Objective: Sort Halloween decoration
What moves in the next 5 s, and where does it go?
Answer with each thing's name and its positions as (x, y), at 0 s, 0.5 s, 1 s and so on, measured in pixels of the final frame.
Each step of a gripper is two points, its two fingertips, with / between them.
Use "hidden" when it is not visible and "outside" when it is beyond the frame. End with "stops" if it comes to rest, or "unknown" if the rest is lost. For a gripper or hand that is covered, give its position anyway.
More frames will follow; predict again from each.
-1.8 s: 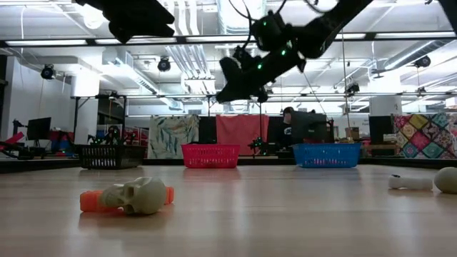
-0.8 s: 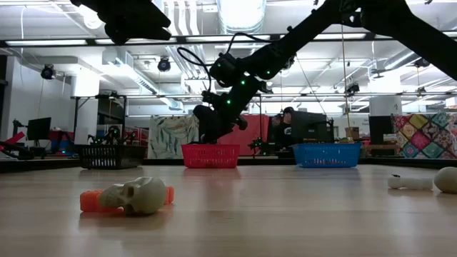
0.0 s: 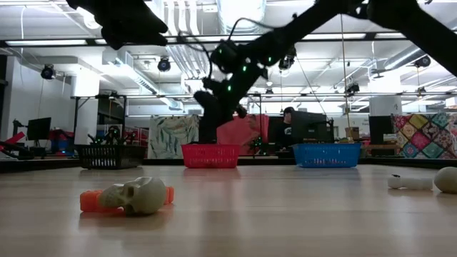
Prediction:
robot's left gripper: (165, 42)/(166, 32) (157, 47)/(154, 34) (154, 65)/(143, 55) (166, 94)/(153, 90) (176, 127)/(156, 126) (165, 155)/(142, 154) (157, 188)/(133, 191) (160, 197)/(141, 203) (154, 197)/(153, 198) (191, 112)/(190, 112) outside
robot's right gripper: (203, 130)/(209, 130) (230, 93)/(233, 95) (249, 63)/(249, 67) (290, 47)/(284, 54) (305, 62)/(298, 70) (304, 62)/(298, 70) (318, 51)/(310, 61) (327, 43)/(318, 53) (316, 37)/(307, 47) (247, 4)/(244, 10) outside

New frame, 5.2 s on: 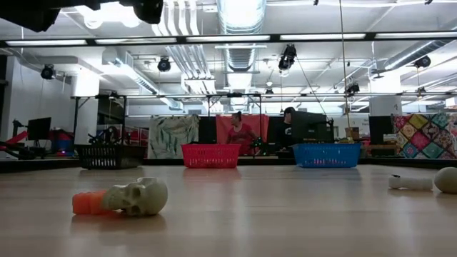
orange plastic decoration: hidden hidden hidden hidden hidden (234, 38) (292, 111) hidden hidden hidden hidden
robot's left gripper: outside outside outside outside outside (203, 7)/outside (201, 26)/(209, 20) (202, 34)/(211, 30) (202, 38)/(211, 35) (209, 64)/(211, 54) (159, 112)/(142, 106)
robot's right gripper: outside outside outside outside outside (224, 33)/(224, 33) (293, 109)/(293, 109) (321, 141)/(321, 141) (314, 140)/(319, 140) (306, 123)/(310, 124) (294, 85)/(298, 88)

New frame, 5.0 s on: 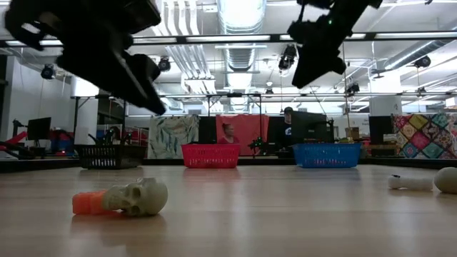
orange plastic decoration: (95, 203) (95, 203) (95, 203) (95, 203) (96, 201) (102, 198) (116, 189) (133, 159) hidden hidden hidden
robot's left gripper: (163, 111)/(147, 105) (119, 120)/(93, 113) (109, 97)/(84, 82) (118, 94)/(94, 75) (132, 166)/(105, 173) (126, 200)/(101, 216) (122, 211)/(107, 224) (120, 189)/(119, 190) (173, 43)/(173, 43) outside outside
robot's right gripper: (295, 87)/(298, 89) (292, 69)/(294, 73) (291, 70)/(293, 75) (292, 62)/(293, 67) (296, 55)/(296, 61) (299, 41)/(299, 48) (299, 41)/(299, 48) (293, 47)/(294, 52) (274, 38)/(273, 42) outside outside

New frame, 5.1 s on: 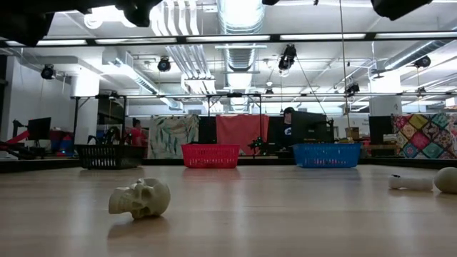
robot's left gripper: outside outside outside outside (202, 1)/outside (192, 31)/(202, 27) (192, 33)/(202, 29) (193, 37)/(202, 33) (193, 37)/(202, 33) (192, 38)/(202, 34) (193, 19)/(201, 13)
robot's right gripper: outside outside outside outside outside (247, 65)/(247, 65) (309, 137)/(309, 137) (310, 148)/(317, 147) (298, 137)/(308, 137) (276, 107)/(284, 109) (261, 74)/(266, 84)

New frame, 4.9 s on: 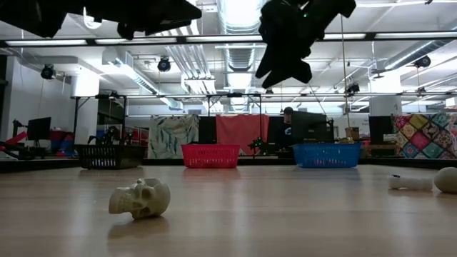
rounded beige toy skull: (450, 180) (450, 180) (450, 180) (450, 180) (449, 180) (448, 180) (448, 180) (449, 138) (353, 113) (257, 88) (200, 73)
robot's left gripper: (190, 22)/(199, 16) (193, 45)/(198, 44) (167, 100)/(166, 102) (153, 110)/(152, 112) (154, 110)/(152, 112) (153, 110)/(152, 113) (154, 110)/(152, 112) (157, 108)/(156, 110) (153, 110)/(151, 112) (141, 103)/(139, 104) (141, 94)/(141, 94)
robot's right gripper: (259, 78)/(264, 87) (317, 77)/(317, 88) (419, 97)/(402, 106) outside/(450, 139) outside/(452, 171) outside/(441, 175) outside outside (304, 91)/(301, 94) (204, 75)/(204, 75) (200, 87)/(201, 88)

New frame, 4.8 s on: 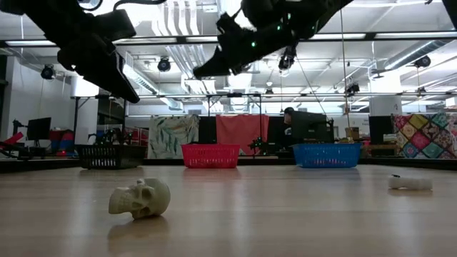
white plastic decoration: (411, 183) (411, 183) (411, 183) (411, 183) (411, 183) (411, 183) (411, 183) (411, 183) (411, 183) (389, 172) (335, 144)
robot's left gripper: (137, 100)/(136, 101) (142, 89)/(141, 88) (141, 92)/(140, 91) (141, 92)/(140, 91) (144, 89)/(143, 88) (146, 85)/(146, 84) (148, 83)/(147, 81) stops
robot's right gripper: (197, 72)/(198, 72) (206, 116)/(207, 116) (222, 144)/(224, 144) (222, 143)/(226, 143) (230, 118)/(234, 120) (285, 110)/(285, 117) (363, 107)/(354, 113) (430, 103)/(407, 111) (430, 141)/(407, 142) (438, 188)/(417, 184) (424, 188)/(417, 186)

